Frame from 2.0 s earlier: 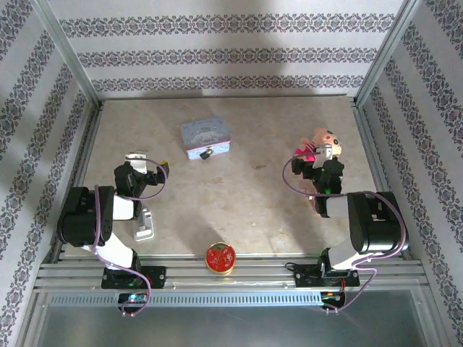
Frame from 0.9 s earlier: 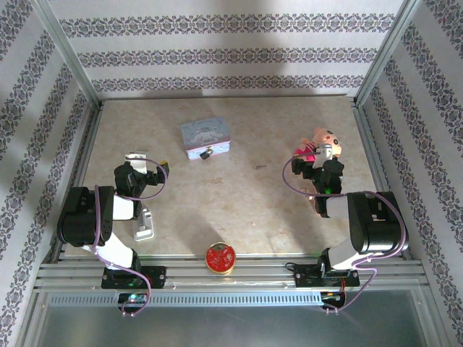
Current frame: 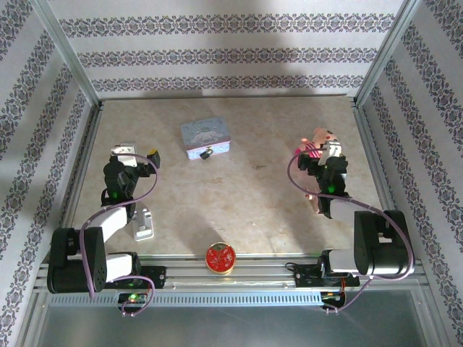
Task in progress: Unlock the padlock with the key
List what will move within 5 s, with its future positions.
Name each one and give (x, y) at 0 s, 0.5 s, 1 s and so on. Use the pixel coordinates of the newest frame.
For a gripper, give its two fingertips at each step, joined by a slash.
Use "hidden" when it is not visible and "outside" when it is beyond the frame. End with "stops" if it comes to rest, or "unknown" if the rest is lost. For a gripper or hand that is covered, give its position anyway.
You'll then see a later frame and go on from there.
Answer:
robot's left gripper: (128, 150)/(153, 150) (133, 143)/(157, 141) (156, 140)/(178, 140) (159, 141)/(180, 139) (161, 145)/(182, 143) stops
robot's right gripper: (305, 151)/(331, 154) (295, 148)/(322, 151) (262, 152)/(289, 155) (249, 157)/(271, 160) (251, 158)/(270, 160) (254, 164)/(271, 166) (264, 178)/(279, 180) (256, 169)/(272, 170) (261, 164)/(273, 166) (265, 172)/(271, 174) (266, 171)/(266, 171)

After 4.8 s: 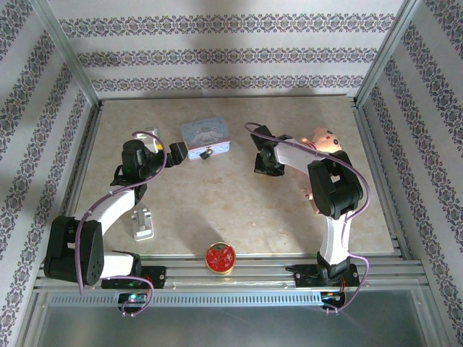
small metal key: hidden hidden (239, 155) (231, 153) (226, 150) hidden hidden hidden hidden hidden (227, 148)
robot's left gripper: (165, 146)/(185, 144) (164, 145)/(183, 141) (182, 145)/(198, 139) (215, 143)/(223, 141) (220, 146)/(224, 145) (224, 145)/(224, 145) (215, 139)/(215, 139) (214, 141)/(214, 141) (215, 143)/(215, 142) (212, 145)/(220, 142) (201, 138)/(213, 136)
robot's right gripper: (267, 172)/(268, 172) (263, 165)/(263, 165) (244, 157)/(244, 157) (234, 152)/(234, 152) (229, 150)/(229, 150) (227, 151)/(227, 151) (229, 152)/(237, 150) (208, 159)/(219, 152) (214, 151)/(216, 149) (221, 153)/(221, 153) (229, 154)/(229, 154)

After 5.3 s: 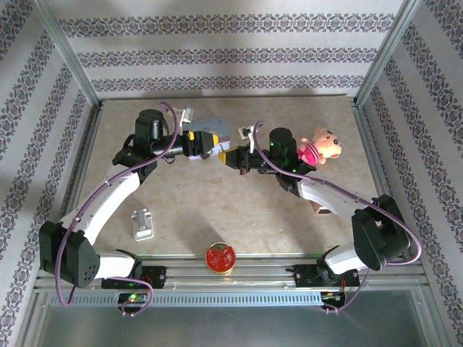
small metal key: (221, 150) (218, 150) (216, 150) (216, 150) (216, 151) (215, 150) (212, 149) (212, 148) (219, 148) (229, 149) (256, 157)
robot's left gripper: (208, 138)/(217, 139) (215, 142)/(219, 144) (219, 142)/(220, 143) (218, 144)/(218, 144) (215, 141)/(215, 141) (215, 141)/(215, 141) (215, 140)/(215, 141) (215, 139)/(215, 139) (210, 135)/(219, 138) (192, 134)/(211, 134) (197, 156)/(218, 158)
robot's right gripper: (220, 156)/(220, 156) (216, 156)/(216, 156) (215, 155)/(215, 155) (215, 156)/(217, 154) (221, 154)/(224, 151) (215, 151)/(217, 148) (215, 150)/(216, 149) (215, 150)/(216, 149) (216, 149)/(216, 149) (230, 154)/(230, 154) (257, 162)/(257, 162)

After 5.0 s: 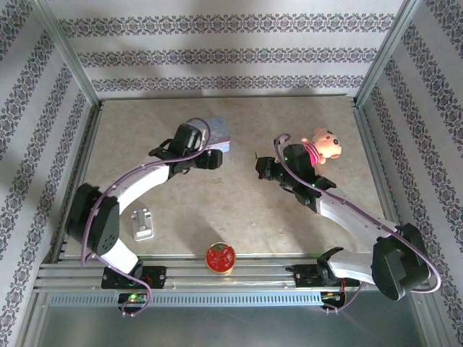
small metal key: (256, 157) (265, 158) (267, 158) (267, 158) (266, 159) (265, 159) (264, 160) (265, 159) (264, 159) (261, 164) (250, 180)
light blue tin box: (205, 138) (205, 138) (206, 135) (206, 133) (208, 132) (210, 132) (210, 132) (209, 131) (209, 130) (209, 133) (213, 146)
robot's left gripper: (197, 155)/(218, 158) (200, 160)/(221, 166) (201, 153)/(219, 158) (202, 152)/(220, 157) (209, 150)/(217, 152) (208, 154)/(218, 156) (205, 154)/(220, 153) (202, 152)/(216, 150) (205, 151)/(215, 149) (209, 150)/(216, 149) (212, 169)/(218, 167)
robot's right gripper: (256, 162)/(256, 162) (265, 163)/(265, 163) (268, 164)/(268, 164) (267, 164)/(267, 164) (266, 164)/(266, 164) (265, 165)/(265, 165) (265, 165)/(265, 165) (265, 164)/(265, 164) (265, 165)/(265, 165) (264, 164)/(264, 164) (250, 186)/(250, 186)

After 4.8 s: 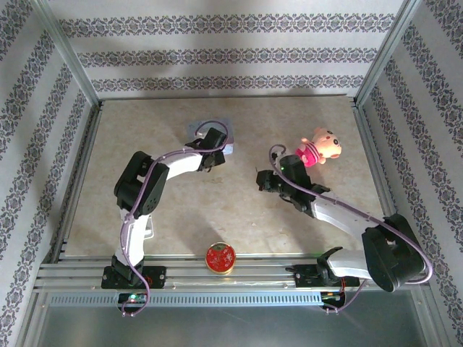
small metal key: (257, 171) (240, 193) (237, 193) (235, 192) (235, 191) (236, 191) (239, 189) (242, 186) stops
light blue tin box: (211, 138) (216, 158) (220, 158) (223, 159) (224, 159) (225, 158) (227, 158) stops
robot's left gripper: (210, 160)/(217, 158) (220, 180)/(226, 177) (228, 182)/(234, 179) (230, 183)/(236, 180) (232, 183)/(238, 179) (233, 182)/(239, 179) (234, 181)/(240, 178) (236, 180)/(242, 176) stops
robot's right gripper: (257, 176)/(257, 176) (242, 197)/(242, 197) (239, 199)/(239, 199) (240, 194)/(240, 194) (239, 194)/(239, 194) (239, 193)/(240, 193) (241, 191)/(242, 191) (243, 188)/(243, 188) stops

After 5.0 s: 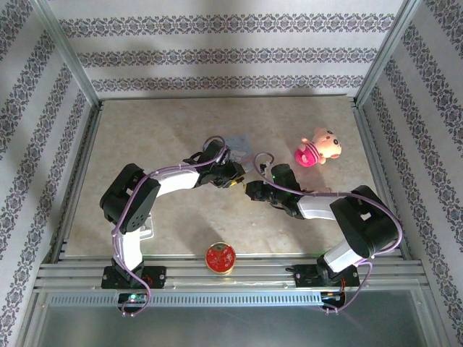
robot's right gripper: (245, 188)/(245, 188) (247, 186)/(247, 186) (247, 184)/(247, 184) (244, 184)/(244, 184) (245, 183)/(245, 183) (246, 181)/(246, 181) stops

